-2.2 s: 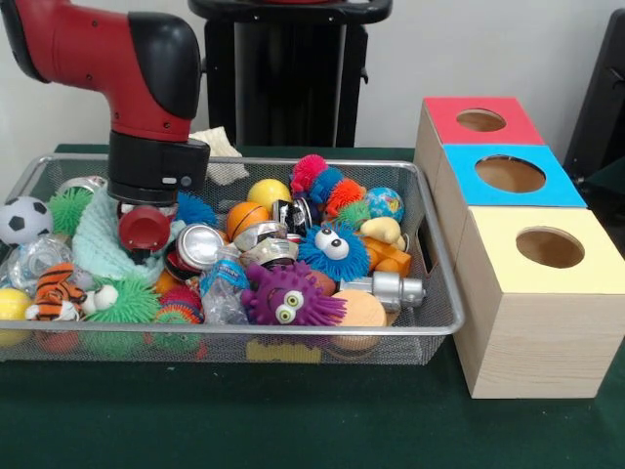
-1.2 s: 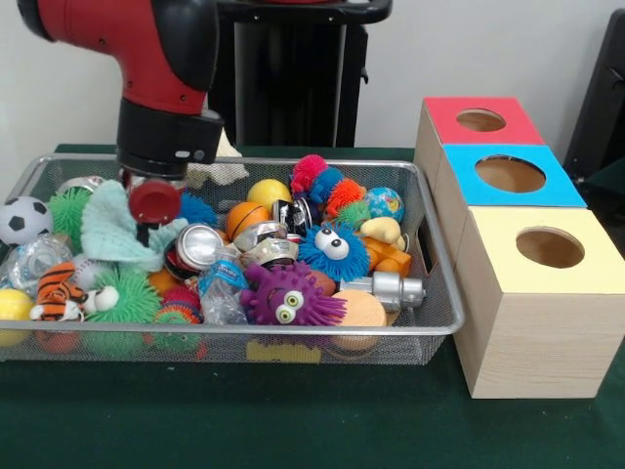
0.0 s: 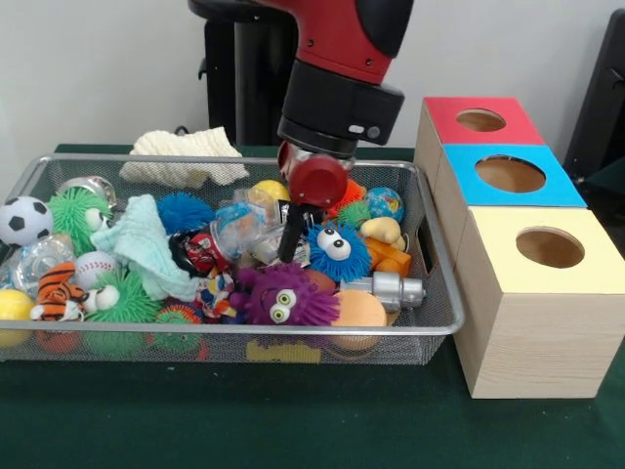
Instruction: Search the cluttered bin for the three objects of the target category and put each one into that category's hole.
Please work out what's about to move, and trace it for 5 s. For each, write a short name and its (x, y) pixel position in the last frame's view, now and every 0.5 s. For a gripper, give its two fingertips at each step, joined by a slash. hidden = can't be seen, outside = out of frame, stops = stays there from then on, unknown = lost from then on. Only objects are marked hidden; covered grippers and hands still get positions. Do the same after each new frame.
gripper: (282, 252)/(282, 252) (175, 239)/(175, 239) (124, 222)/(124, 222) (157, 228)/(157, 228) (159, 228)/(159, 228) (228, 240)/(228, 240) (273, 244)/(273, 244) (267, 242)/(267, 242) (185, 232)/(185, 232) (120, 213)/(120, 213) (142, 213)/(142, 213)

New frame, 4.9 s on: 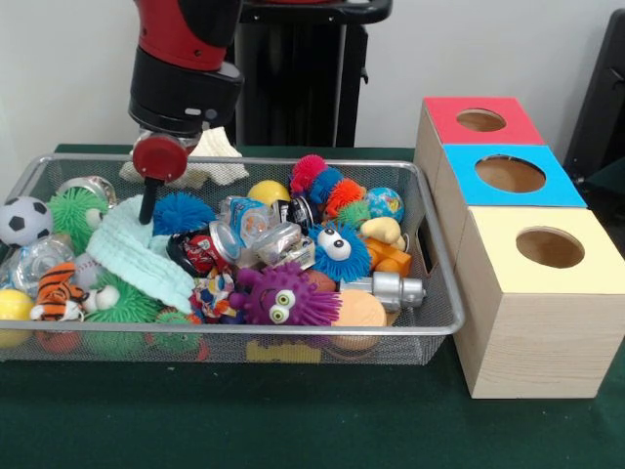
crushed red and black can: (204, 249) (204, 249) (204, 249) (204, 249) (204, 249) (204, 249) (204, 249) (204, 249) (202, 249) (196, 250) (192, 253)
crushed clear bottle with blue label: (246, 221) (246, 221) (246, 221) (246, 221) (246, 221) (247, 221) (248, 221) (261, 214) (273, 205) stops
gripper: (143, 213)/(143, 213) (142, 212)/(142, 212) (148, 207)/(148, 207) (160, 198)/(160, 198) (187, 189)/(187, 189) (217, 196)/(217, 196) (219, 223)/(219, 223) (240, 233)/(240, 233) (244, 232)/(244, 232) (220, 229)/(220, 229) (180, 228)/(180, 228)

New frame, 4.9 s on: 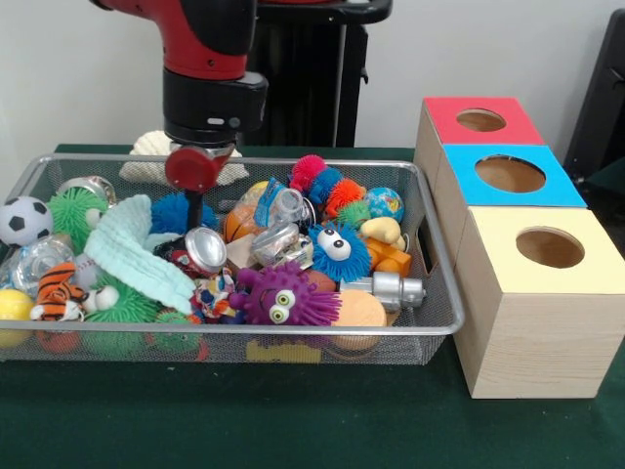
gripper: (197, 228)/(197, 228) (169, 229)/(169, 229) (164, 228)/(164, 228) (129, 227)/(129, 227) (156, 164)/(156, 164) (149, 162)/(149, 162) (112, 171)/(112, 171) (105, 205)/(105, 205) (134, 223)/(134, 223) (132, 237)/(142, 218) (130, 238)/(141, 219)

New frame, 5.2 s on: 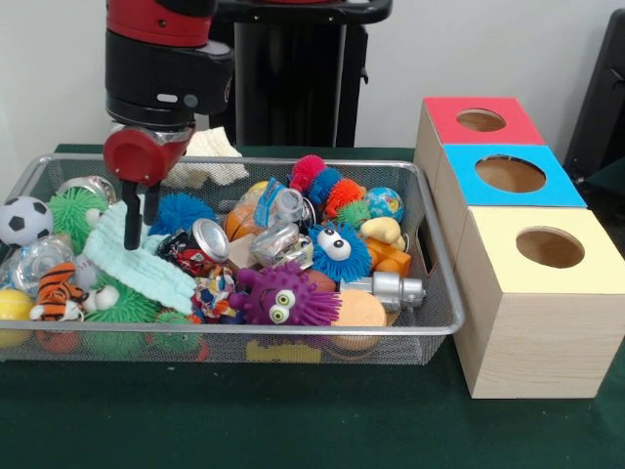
gripper: (133, 238)/(144, 220) (106, 228)/(121, 211) (45, 214)/(52, 195) (77, 235)/(67, 217) (113, 252)/(94, 237) (111, 260)/(86, 248) (106, 254)/(71, 248) (122, 230)/(85, 225) (176, 231)/(140, 228) (243, 252)/(207, 251) (246, 260)/(210, 259)

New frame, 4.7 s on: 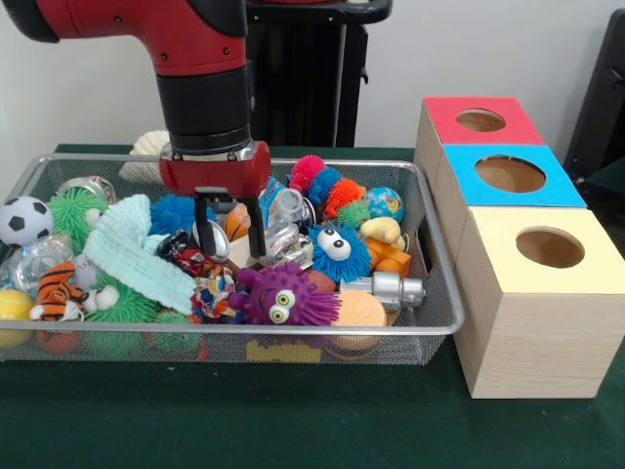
gripper: (248, 255)/(212, 254) (239, 262)/(204, 261) (234, 272)/(200, 270) (244, 282)/(208, 281) (247, 297)/(211, 296) (215, 286)/(180, 283) (170, 258)/(138, 252) (181, 274)/(147, 267) (220, 285)/(185, 280) (216, 283)/(180, 278) (187, 291)/(153, 285)

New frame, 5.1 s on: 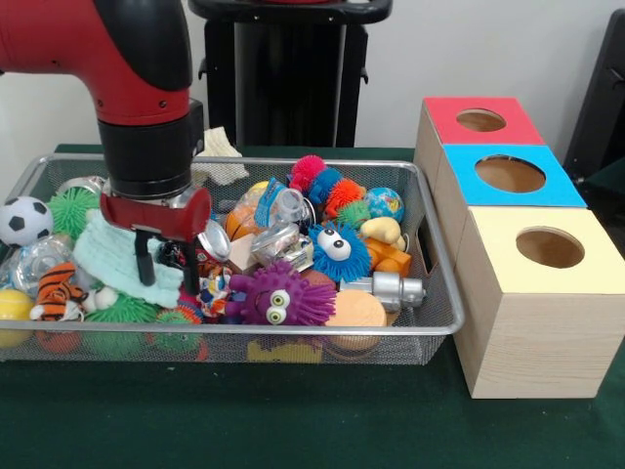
mint green knitted cloth: (127, 254) (122, 251) (125, 251) (130, 250) (135, 250) (132, 248) (131, 248) (126, 250) (120, 253) (124, 255) (142, 253)
gripper: (181, 291)/(148, 284) (172, 277)/(141, 271) (181, 274)/(149, 267) (192, 272)/(160, 266) (212, 273)/(179, 268) (228, 274)/(194, 269) (230, 277)/(197, 272) (205, 283)/(174, 277) (168, 291)/(139, 282) (181, 297)/(152, 289) (213, 301)/(183, 294)

